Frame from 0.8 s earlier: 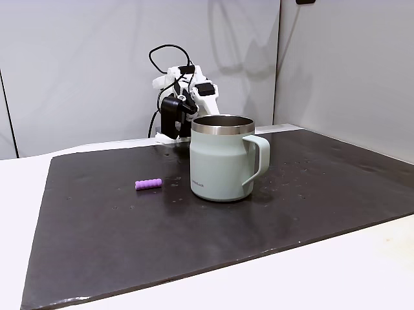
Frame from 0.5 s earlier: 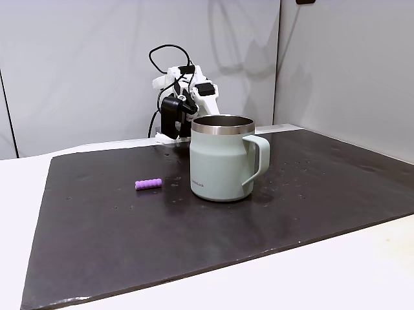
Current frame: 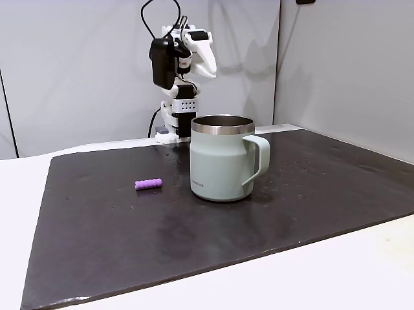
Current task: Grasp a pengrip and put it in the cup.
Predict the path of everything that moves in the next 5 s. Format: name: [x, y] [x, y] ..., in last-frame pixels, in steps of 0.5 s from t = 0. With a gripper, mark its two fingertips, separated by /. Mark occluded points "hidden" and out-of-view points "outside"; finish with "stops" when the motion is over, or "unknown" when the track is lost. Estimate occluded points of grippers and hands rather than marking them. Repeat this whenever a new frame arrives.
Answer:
purple pen grip: [148, 184] [148, 184] [148, 184] [148, 184] [148, 184] [148, 184] [141, 164] [140, 138] [171, 105] [202, 72] hidden
white robot gripper: [215, 72]/[214, 77] [194, 48]/[190, 66] [169, 69]/[165, 84] [153, 114]/[148, 117] [153, 148]/[146, 146] [153, 183]/[145, 174] [145, 169]/[140, 161] [143, 141]/[142, 137] [173, 107]/[171, 105] [204, 73]/[201, 74] [219, 62]/[213, 72]

